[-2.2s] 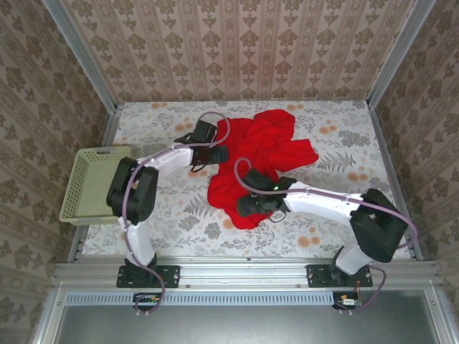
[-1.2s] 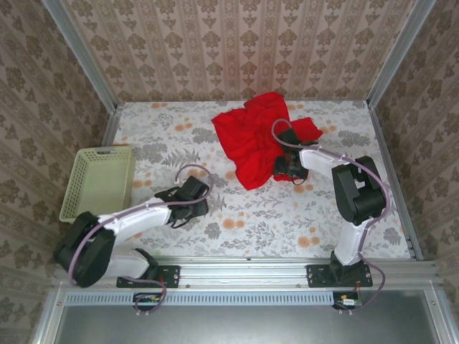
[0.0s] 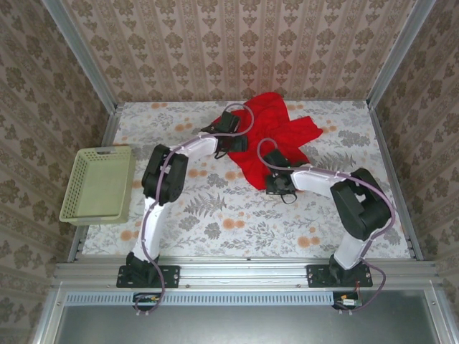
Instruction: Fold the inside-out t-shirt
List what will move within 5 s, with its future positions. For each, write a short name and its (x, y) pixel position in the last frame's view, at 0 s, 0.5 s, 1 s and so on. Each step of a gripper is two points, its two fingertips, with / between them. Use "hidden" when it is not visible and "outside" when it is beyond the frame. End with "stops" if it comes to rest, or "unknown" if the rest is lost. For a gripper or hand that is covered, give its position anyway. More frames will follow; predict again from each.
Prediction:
red t-shirt: (266, 140) (272, 137) (270, 144) (269, 151) (268, 155) (268, 154) (268, 155) (267, 157) stops
robot's left gripper: (228, 145)/(243, 145) (224, 152)/(224, 152) (203, 163)/(204, 163) (247, 189)/(258, 193) (262, 181)/(268, 183) (257, 176)/(259, 176) (252, 182)/(257, 183) (249, 187)/(258, 189) (257, 189)/(266, 191) (259, 192)/(267, 193) (260, 188)/(264, 188)
robot's right gripper: (274, 188)/(276, 188) (284, 171)/(285, 171) (285, 172)/(285, 172) (282, 167)/(282, 167) (284, 158)/(284, 158) (286, 159)/(300, 159) (279, 185)/(295, 187) (282, 186)/(282, 186) (279, 190)/(279, 191) (277, 190)/(277, 190) (274, 192)/(275, 192)

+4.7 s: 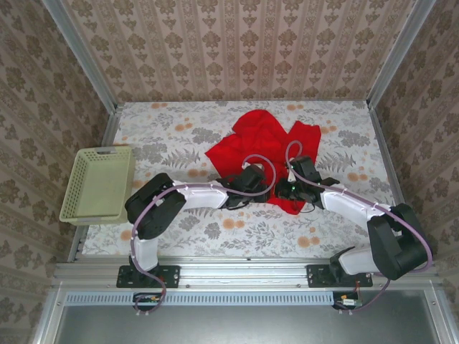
red t-shirt: (267, 159) (267, 159) (267, 160) (266, 162) (265, 162) (259, 162) (248, 159) (242, 156) (238, 153) (241, 176) (246, 194)
robot's left gripper: (259, 191)/(267, 192) (261, 187)/(263, 187) (259, 188)/(260, 188) (248, 190)/(248, 190) (226, 191)/(226, 191) (211, 186)/(212, 186) (178, 164)/(178, 164) (159, 188)/(160, 188) (147, 183)/(148, 183) (129, 162)/(129, 162) (146, 193)/(153, 188)
robot's right gripper: (276, 190)/(276, 191) (275, 192)/(275, 192) (279, 194)/(280, 195) (280, 197)/(280, 197) (267, 190)/(280, 189) (272, 198)/(284, 198) (277, 169)/(291, 169) (294, 168)/(311, 173) (304, 159)/(305, 160) (351, 130)/(352, 130) (321, 183)/(335, 189)

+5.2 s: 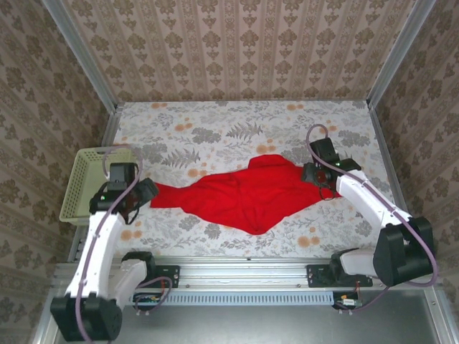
red t-shirt: (248, 194) (248, 194) (248, 194) (247, 190) (211, 169) (185, 156) (217, 168) (247, 176) stops
robot's left gripper: (134, 200)/(150, 189) (176, 210)/(194, 204) (193, 204)/(197, 202) (189, 192)/(189, 192) (138, 109)/(138, 109) (150, 64)/(151, 64) (268, 128)/(280, 128) (191, 151)/(216, 149) (181, 200)/(198, 194) (192, 193)/(193, 192) (161, 149)/(162, 148)
robot's right gripper: (309, 175)/(325, 179) (288, 185)/(304, 187) (292, 189)/(295, 189) (300, 179)/(301, 179) (306, 128)/(306, 128) (252, 175)/(252, 175) (282, 207)/(282, 207) (300, 198)/(300, 199) (297, 195)/(298, 195) (299, 191)/(299, 192) (328, 154)/(329, 154)

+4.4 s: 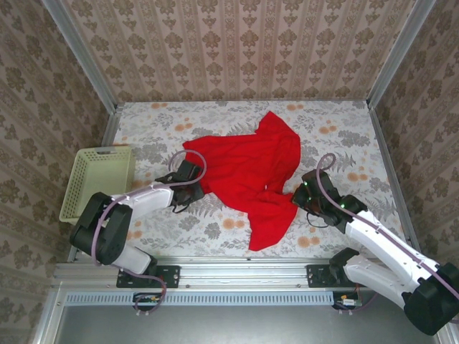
robot's left gripper: (190, 195)/(198, 192) (174, 160)/(175, 160) (162, 143)/(162, 143) (170, 146)/(183, 140) (158, 177)/(171, 169) (169, 175)/(178, 169) (171, 172)/(175, 170) (173, 165)/(174, 165) (172, 157)/(172, 157) (172, 154)/(172, 154) (169, 144)/(170, 144)
robot's right gripper: (297, 194)/(297, 194) (323, 161)/(324, 161) (319, 150)/(320, 150) (304, 150)/(316, 157) (311, 183)/(324, 190) (312, 181)/(325, 188) (312, 189)/(326, 196) (310, 192)/(324, 199) (312, 198)/(320, 201) (321, 186)/(321, 186) (351, 168)/(351, 169)

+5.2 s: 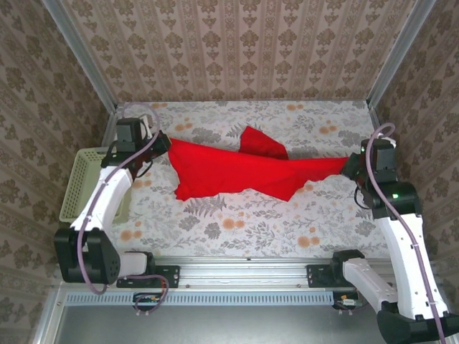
red t-shirt: (245, 167) (246, 167) (247, 167) (247, 163) (246, 153) (244, 150) (244, 173) (240, 168) stops
robot's left gripper: (167, 140)/(167, 140) (134, 111)/(134, 111) (150, 111)/(150, 111) (139, 84)/(140, 83) (119, 76)/(120, 76) (169, 187)/(169, 187) (172, 225)/(172, 225) (167, 208)/(167, 208) (163, 201)/(165, 199) (168, 193)/(183, 186) (180, 213)/(195, 207)
robot's right gripper: (358, 161)/(358, 161) (417, 118)/(418, 118) (417, 79)/(418, 79) (371, 37)/(372, 37) (379, 34)/(380, 34) (340, 182)/(340, 183) (343, 211)/(343, 212) (334, 164)/(334, 165) (305, 125)/(309, 127) (302, 143)/(317, 148) (310, 170)/(320, 176)

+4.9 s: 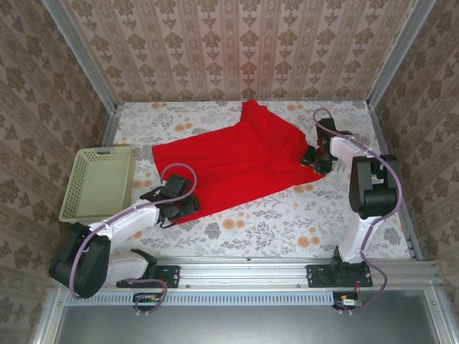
red t-shirt: (237, 164) (247, 169) (256, 175) (258, 176) stops
robot's left gripper: (180, 211)/(195, 205) (185, 219)/(201, 214) (172, 187)/(189, 179) (161, 152)/(176, 144) (166, 151)/(177, 146) (169, 151)/(173, 148) (181, 148)/(181, 148) (177, 142)/(177, 141) (171, 144)/(171, 144) (172, 146)/(172, 146) (172, 158)/(173, 158)
robot's right gripper: (304, 164)/(314, 170) (329, 183)/(337, 192) (332, 154)/(345, 165) (302, 113)/(317, 118) (286, 110)/(300, 112) (282, 120)/(289, 121) (298, 136)/(299, 136) (300, 121)/(300, 121) (303, 117)/(304, 118) (297, 126)/(301, 126) (298, 122)/(307, 124)

